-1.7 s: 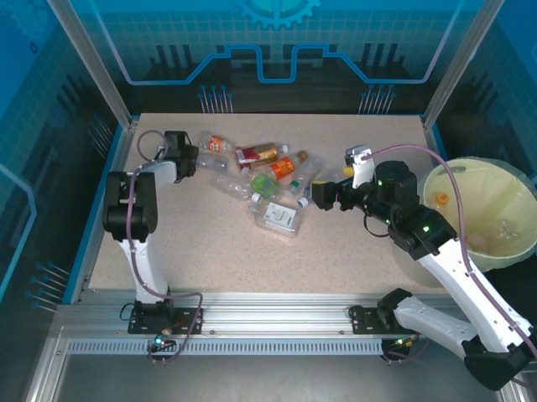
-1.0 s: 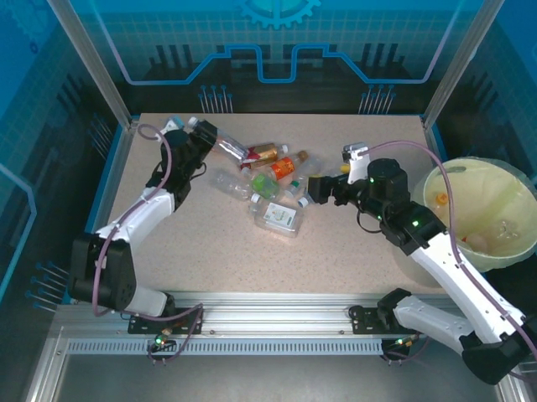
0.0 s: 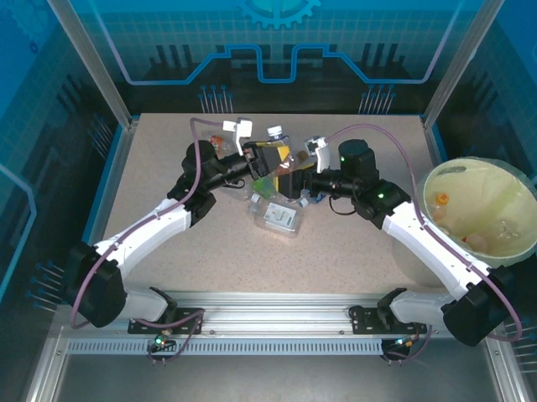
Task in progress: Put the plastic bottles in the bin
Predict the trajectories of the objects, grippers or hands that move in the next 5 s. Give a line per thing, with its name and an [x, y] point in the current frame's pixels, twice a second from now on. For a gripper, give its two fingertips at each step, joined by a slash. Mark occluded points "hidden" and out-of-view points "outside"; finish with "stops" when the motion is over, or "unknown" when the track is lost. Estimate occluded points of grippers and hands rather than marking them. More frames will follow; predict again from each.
clear bottle with white cap: [284, 163] [289, 165] [292, 169] [311, 167] [354, 154] [433, 152] [471, 181] [479, 192] hidden hidden hidden
robot's left gripper: [281, 146]/[287, 148] [287, 147]/[292, 150] [286, 148]/[293, 152] [272, 145]/[289, 151] [257, 141]/[279, 146] [256, 145]/[279, 149] [239, 153]/[266, 151] [198, 173]/[224, 160] [186, 189]/[208, 170] [194, 197]/[215, 177] [203, 202]/[222, 180]
robot's right gripper: [275, 180]/[294, 173] [275, 177]/[287, 171] [278, 178]/[287, 173] [295, 179]/[305, 175] [341, 168]/[355, 163] [428, 155]/[447, 157] [464, 190]/[481, 196] [461, 197]/[480, 208] [459, 200]/[486, 217] [445, 186]/[482, 208] [402, 174]/[435, 180]

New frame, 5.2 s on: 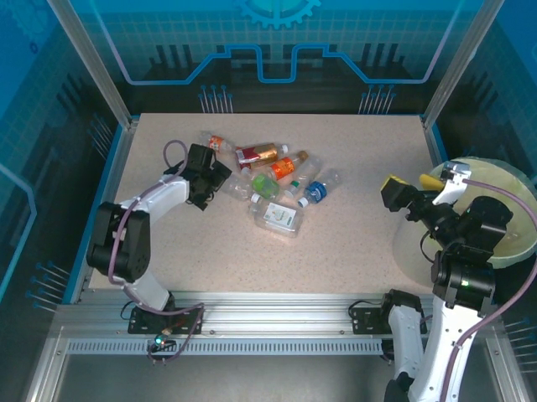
clear bottle with white cap: [234, 186] [234, 184] [234, 184] [234, 188] [237, 170] [264, 171] [279, 162] [283, 162] [284, 163] [310, 162] [346, 160]
robot's left gripper: [207, 199]/[224, 176] [216, 187]/[229, 168] [220, 187]/[231, 170] [220, 185]/[229, 173] [216, 157]/[226, 147] [254, 143]/[261, 140] [274, 139]/[279, 140] [277, 139]/[281, 140] [278, 141]/[282, 141] [267, 141]/[280, 142] [250, 142]/[270, 142]
robot's right gripper: [390, 175]/[421, 176] [376, 183]/[403, 177] [373, 184]/[400, 177] [363, 189]/[387, 179] [325, 190]/[349, 177] [283, 182]/[304, 172] [268, 179]/[286, 171] [265, 175]/[278, 169] [267, 176]/[279, 170] [287, 177]/[302, 171] [332, 171]/[352, 166]

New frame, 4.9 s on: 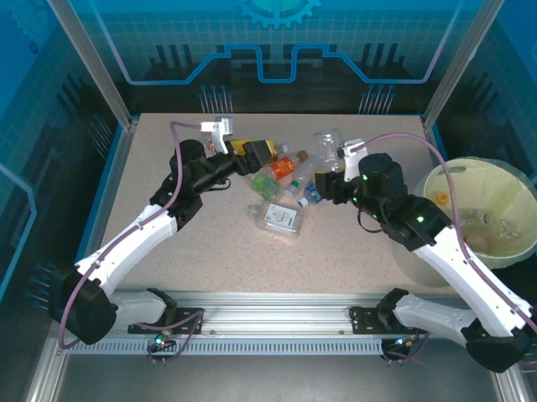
clear bottle with white cap: [331, 162] [403, 156] [442, 174] [480, 191] hidden hidden hidden [460, 216] stops
robot's left gripper: [253, 141]/[271, 142] [245, 144]/[267, 143] [241, 145]/[264, 143] [238, 151]/[262, 146] [234, 156]/[256, 148] [228, 157]/[250, 146] [222, 167]/[243, 152] [226, 186]/[246, 170] [251, 195]/[266, 177] [252, 198]/[267, 179] [252, 199]/[266, 180]
robot's right gripper: [320, 174]/[338, 168] [385, 164]/[409, 162] [460, 180]/[485, 189] [481, 204]/[502, 215] [481, 205]/[510, 222] [462, 187]/[497, 207] [369, 167]/[407, 165] [296, 211]/[318, 188] [282, 228]/[296, 204] [272, 227]/[285, 204] [273, 230]/[284, 207]

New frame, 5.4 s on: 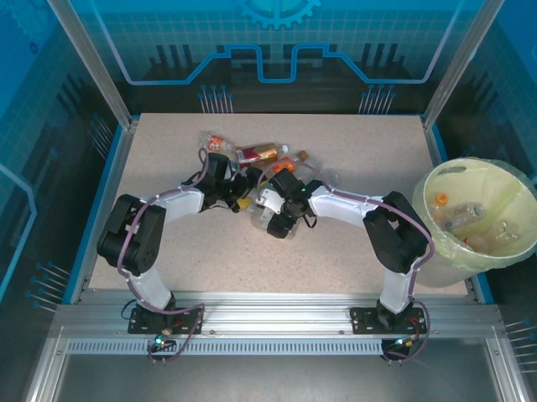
square clear bottle with white label: [272, 219] [288, 220] [303, 198] [346, 165] [430, 150] [495, 176] [490, 195] [468, 212] [455, 222] [455, 222] hidden
robot's left gripper: [250, 200]/[266, 182] [239, 185]/[258, 170] [228, 184]/[250, 169] [226, 182]/[248, 167] [226, 183]/[248, 168] [227, 184]/[248, 169] [227, 181]/[249, 166] [227, 182]/[249, 167] [227, 183]/[249, 168] [226, 187]/[249, 173] [241, 184]/[263, 172]
robot's right gripper: [274, 229]/[284, 209] [290, 233]/[302, 213] [301, 213]/[318, 194] [332, 179]/[359, 165] [407, 164]/[445, 164] [473, 182]/[510, 197] [497, 207]/[527, 229] [486, 204]/[521, 234] [481, 196]/[516, 227] [416, 165]/[450, 178] [378, 176]/[406, 175]

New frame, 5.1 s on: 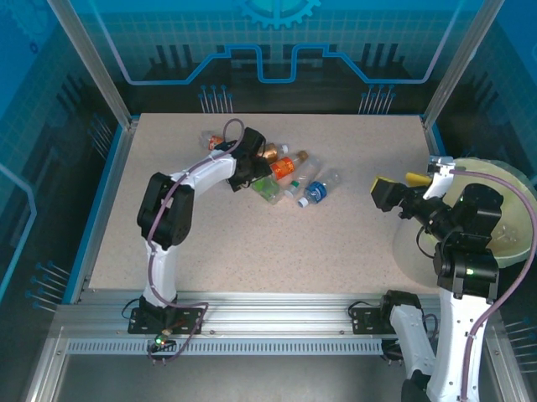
bottle with green label: [264, 186] [260, 190] [255, 194] [259, 186] [269, 169] [274, 166] [279, 167] [299, 165] [340, 159] [409, 159] [458, 179]
robot's left gripper: [242, 185]/[263, 174] [246, 185]/[261, 177] [239, 196]/[254, 189] [245, 175]/[259, 167] [256, 164]/[267, 156] [262, 161]/[272, 153] [262, 162]/[274, 153] [250, 156]/[271, 144] [239, 157]/[260, 144] [237, 159]/[257, 145] [235, 160]/[256, 145]
robot's right gripper: [377, 177]/[406, 175] [365, 184]/[391, 177] [329, 195]/[352, 184] [295, 193]/[322, 188] [274, 182]/[296, 184] [264, 181]/[275, 183] [267, 182]/[278, 184] [288, 188]/[302, 187] [326, 180]/[344, 177] [384, 179]/[406, 179] [440, 194]/[463, 203]

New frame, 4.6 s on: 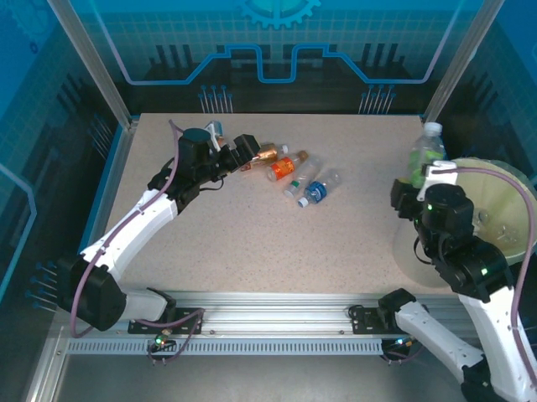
bottle with green label: [426, 160] [467, 183] hidden hidden hidden [441, 193] stops
bottle with blue label: [321, 188] [321, 188] [321, 188] [321, 188] [321, 188] [321, 188] [322, 189] [327, 193] [331, 196] [327, 183] [344, 167]
robot's left gripper: [236, 159]/[256, 145] [235, 159]/[255, 144] [233, 162]/[253, 146] [232, 163]/[252, 147] [230, 167]/[250, 150] [226, 170]/[246, 153] [223, 174]/[243, 157] [223, 174]/[242, 157] [224, 176]/[244, 159] [241, 175]/[264, 164] [259, 173]/[285, 172]
robot's right gripper: [402, 180]/[426, 183] [441, 195]/[463, 205] [423, 188]/[456, 204] [412, 176]/[447, 191] [332, 176]/[363, 173] [305, 184]/[335, 190] [316, 180]/[339, 196] [322, 185]/[339, 198] [326, 192]/[338, 202] [316, 177]/[333, 180] [331, 159]/[350, 160]

